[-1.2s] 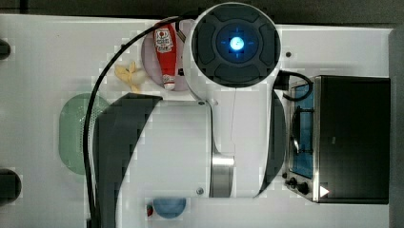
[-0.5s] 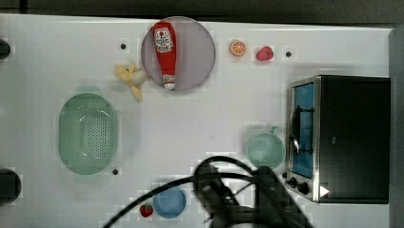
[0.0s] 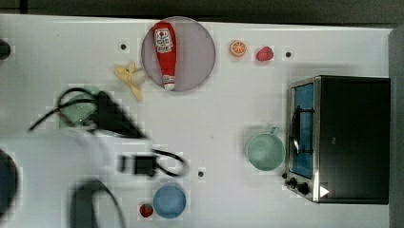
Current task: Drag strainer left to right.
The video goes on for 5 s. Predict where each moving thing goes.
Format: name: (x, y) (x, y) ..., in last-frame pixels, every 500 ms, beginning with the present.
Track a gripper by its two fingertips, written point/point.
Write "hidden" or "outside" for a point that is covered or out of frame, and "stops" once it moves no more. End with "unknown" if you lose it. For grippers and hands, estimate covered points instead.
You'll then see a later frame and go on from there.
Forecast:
green oval strainer: (88, 134) (88, 134) (89, 134) (90, 134) (95, 133) (103, 131) (113, 130) (138, 132) (167, 133) (193, 135) (215, 135)
gripper: (147, 161)/(119, 128) (89, 171)/(74, 143) (72, 158)/(67, 129) (95, 154)/(94, 129) (114, 150)/(114, 125) (122, 144)/(122, 120) (133, 146)/(134, 121) (151, 148)/(153, 123) (184, 150)/(187, 126) (210, 146)/(212, 121) (234, 148)/(236, 122)

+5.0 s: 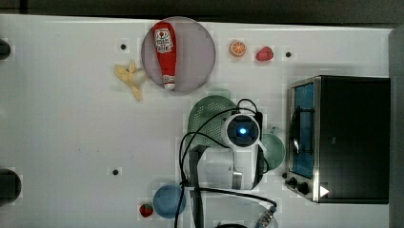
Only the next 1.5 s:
green oval strainer: (215, 135) (224, 135) stops
gripper: (232, 148)/(235, 122) (240, 150)/(241, 125) (231, 158)/(226, 131) (222, 147)/(207, 112)

